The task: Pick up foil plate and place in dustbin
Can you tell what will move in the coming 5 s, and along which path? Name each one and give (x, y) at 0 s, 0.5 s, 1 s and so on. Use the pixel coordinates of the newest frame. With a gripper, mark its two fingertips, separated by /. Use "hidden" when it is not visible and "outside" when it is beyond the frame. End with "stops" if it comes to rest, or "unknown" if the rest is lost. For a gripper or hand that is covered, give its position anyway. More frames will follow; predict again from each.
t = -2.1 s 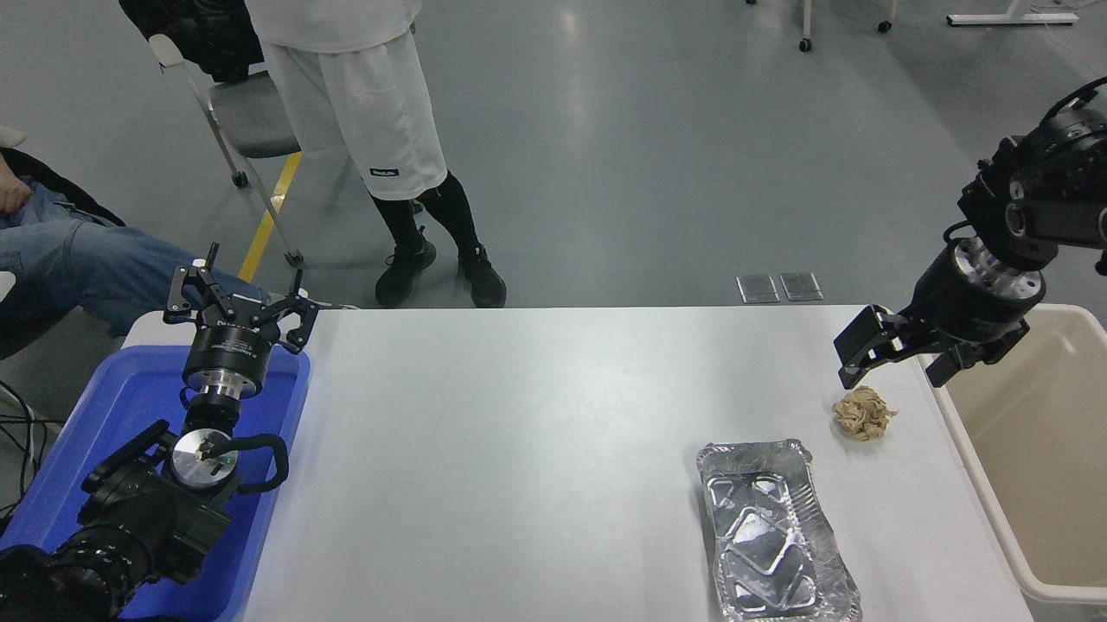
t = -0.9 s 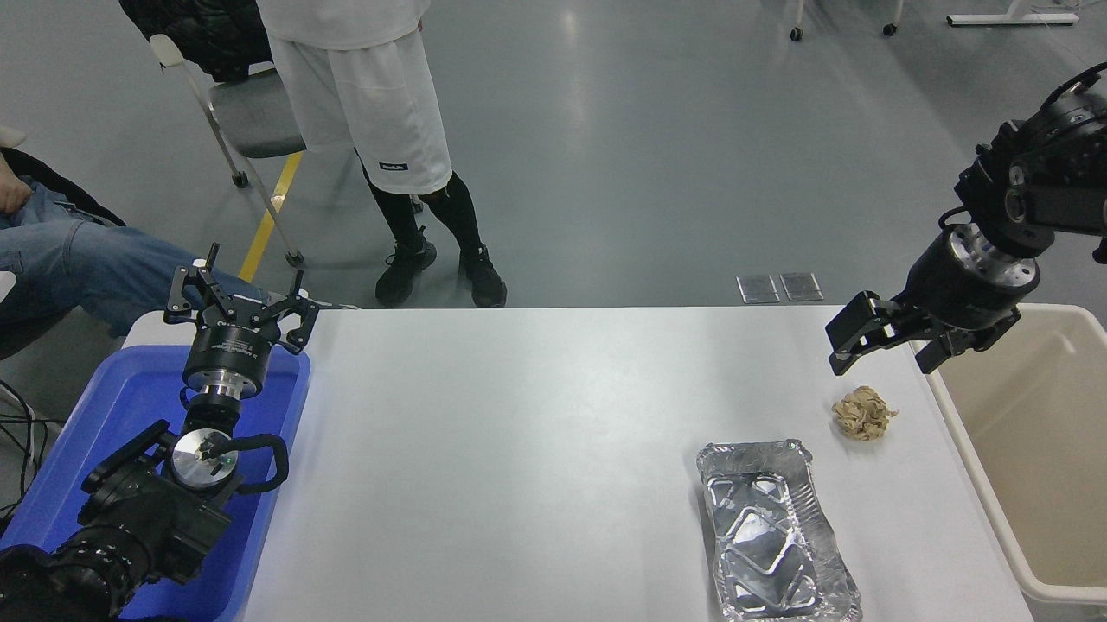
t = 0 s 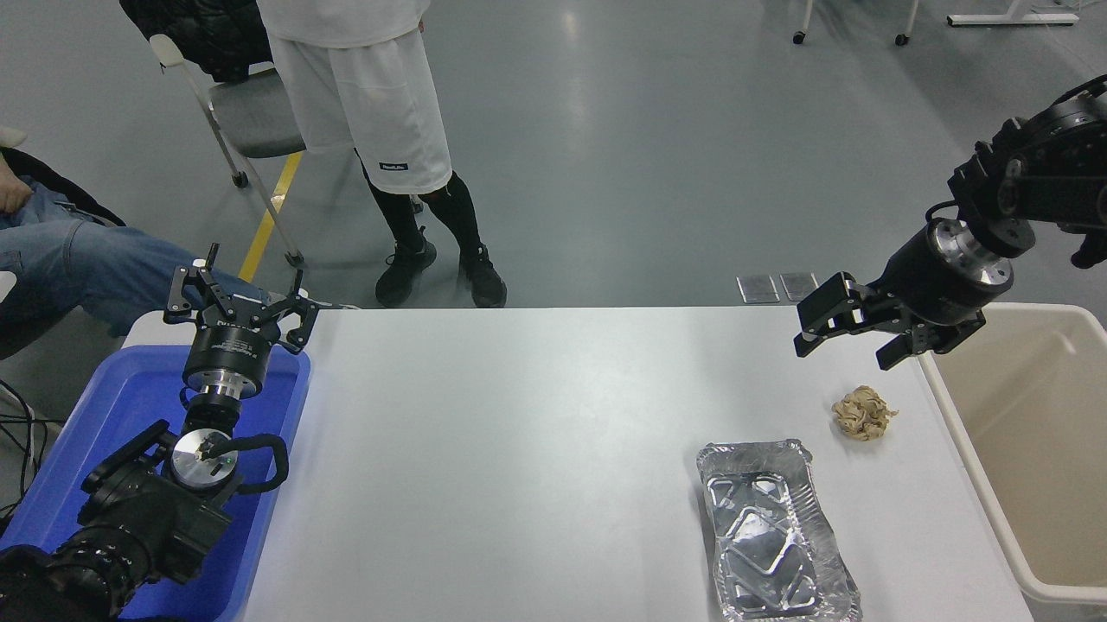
silver foil tray: (773, 536) (773, 536) (773, 536) (773, 536) (773, 536) (775, 536) (784, 527) (790, 503) (815, 449) (837, 299) (844, 214)
robot's right gripper: (804, 347)/(881, 359) (780, 362)/(854, 377) (778, 412)/(850, 417) (787, 479)/(854, 469) (795, 531)/(857, 522) (820, 531)/(823, 531) (833, 536)/(833, 536) (835, 520)/(835, 520) (867, 450)/(867, 450) (894, 303)/(894, 303) (907, 210)/(907, 210)

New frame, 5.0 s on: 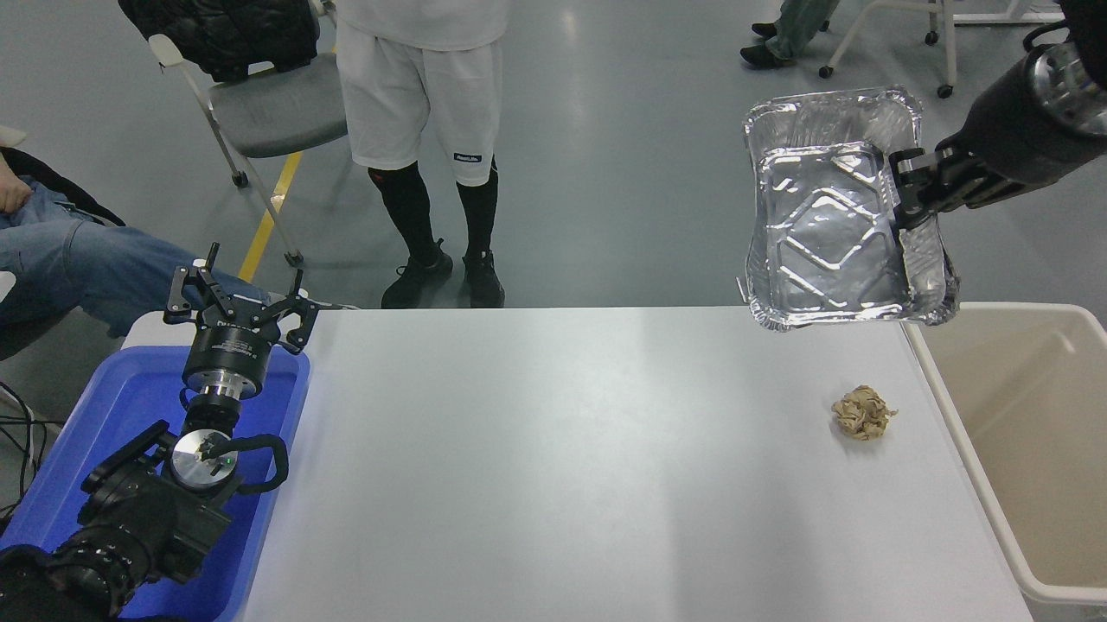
silver foil tray: (844, 213) (861, 175) (975, 213) (1065, 265) (1102, 343) (1105, 384) (1105, 411) (1102, 428) (1083, 449) hidden hidden
robot's right gripper: (908, 209)/(908, 209) (928, 178)/(928, 178) (1046, 227)/(1046, 227) outside outside outside outside outside outside outside (1088, 379)/outside

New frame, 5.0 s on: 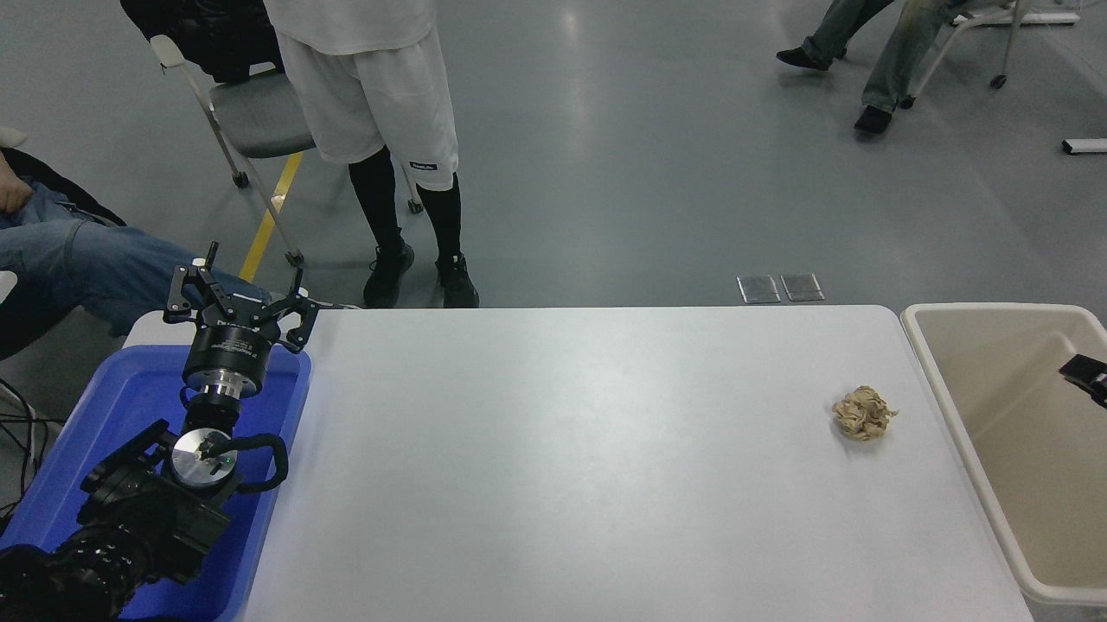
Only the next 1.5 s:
robot's right gripper: (1089, 380)/outside (1013, 354)/(1089, 393) (951, 329)/(1041, 341) (895, 315)/(989, 313)

